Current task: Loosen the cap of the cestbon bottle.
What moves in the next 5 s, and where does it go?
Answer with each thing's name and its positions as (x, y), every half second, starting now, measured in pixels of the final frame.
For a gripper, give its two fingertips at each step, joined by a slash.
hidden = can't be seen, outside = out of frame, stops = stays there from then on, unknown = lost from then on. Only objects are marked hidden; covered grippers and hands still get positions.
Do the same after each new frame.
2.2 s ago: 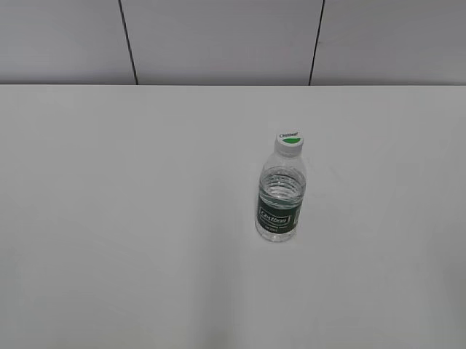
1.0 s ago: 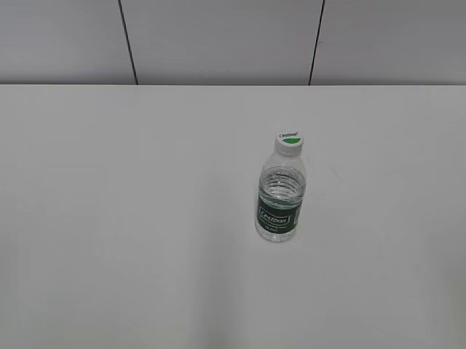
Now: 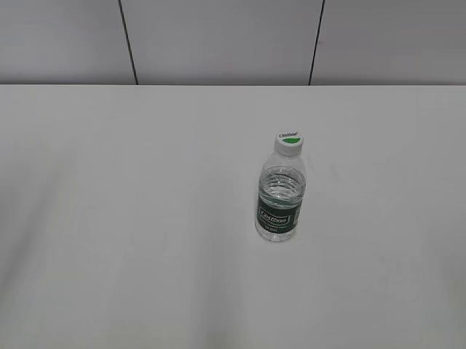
white and green bottle cap: (289, 142) (289, 142) (289, 142) (289, 142) (289, 142) (289, 142) (290, 142) (292, 142) (299, 143) stops
clear water bottle with green label: (281, 191) (281, 191) (281, 191) (281, 191) (281, 191) (281, 191) (282, 191) (285, 191) (291, 192) stops
robot's left gripper: outside outside/(36, 71) (112, 108)/(142, 124) (165, 148)/(185, 164) (175, 166)/(192, 184) (218, 173)/(235, 198) (262, 187)/(278, 216) (284, 188)/(300, 218) (298, 189)/(314, 219) stops

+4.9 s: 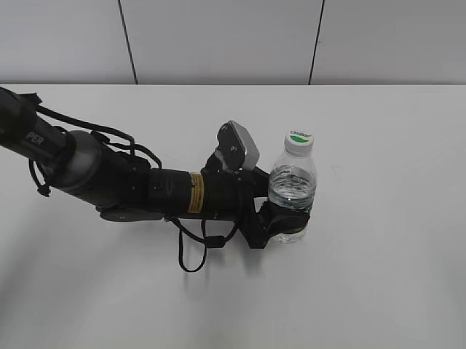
robot's right gripper: outside outside outside (443, 173)/outside (381, 137)/(415, 143) (312, 116)/(350, 121) (281, 111)/(321, 113) (284, 143)/(315, 143) (288, 149)/(320, 148) (288, 151)/(315, 150) (291, 152)/(312, 150)

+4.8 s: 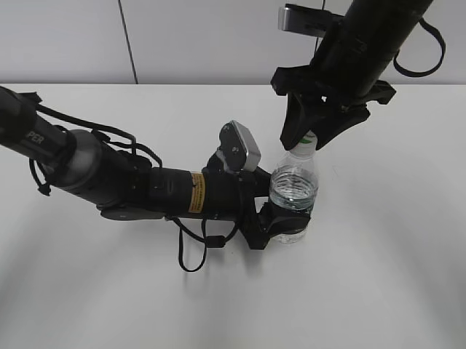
robot's right gripper: (290, 151)/(312, 151) (293, 154)/(310, 148) (296, 155)/(302, 143) (272, 140)/(298, 122) (279, 141)/(322, 144) (273, 133)/(316, 143) (278, 145)/(316, 152) (285, 154)/(310, 155) (291, 158)/(308, 151) (299, 161)/(298, 145) (273, 155)/(295, 133)

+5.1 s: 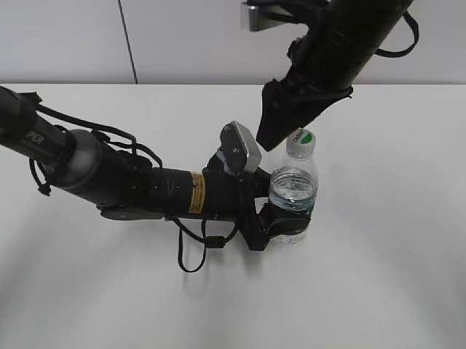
robot's right gripper: (267, 144)/(296, 126) (282, 131)/(328, 133) (273, 143)/(317, 145) (281, 147)/(319, 147) (290, 152)/(313, 151) (294, 155)/(310, 147) (301, 159)/(303, 143) (300, 161)/(302, 137) (281, 150)/(313, 130) (273, 130)/(321, 133) (279, 151)/(319, 153)

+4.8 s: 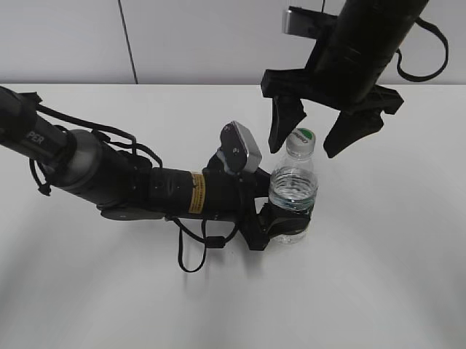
white and green bottle cap: (301, 140) (302, 140) (302, 141) (302, 142) (301, 141) (302, 138) (310, 126) (342, 106) (415, 90) (449, 134) (435, 200)
robot's right gripper: (277, 154)/(325, 156) (282, 150)/(314, 151) (288, 152)/(311, 151) (293, 158)/(305, 146) (297, 160)/(299, 143) (299, 158)/(300, 141) (301, 146)/(303, 130) (329, 121)/(338, 105) (410, 108)/(427, 96) (444, 133)/(464, 127) (417, 234)/(437, 229)

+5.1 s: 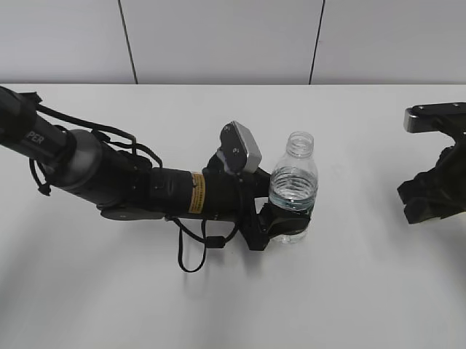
white and green bottle cap: (430, 212) (418, 227) (412, 243) (409, 242) (407, 242) stops
robot's left gripper: (300, 193)/(313, 220) (300, 193)/(313, 220) (300, 193)/(313, 220) (300, 193)/(313, 220) (300, 193)/(313, 220) (297, 193)/(313, 224) (292, 202)/(307, 234) (280, 203)/(295, 236) (268, 206)/(282, 238) (229, 185)/(243, 217) (133, 170)/(165, 189)
robot's right gripper: (414, 231)/(434, 226) (406, 247)/(425, 243) (403, 259)/(421, 256) (398, 260)/(425, 255) (393, 260)/(428, 254) (395, 247)/(430, 241) (395, 245)/(431, 238) (395, 245)/(431, 238) (396, 243)/(432, 236) (397, 234)/(434, 227) (396, 242)/(433, 237)

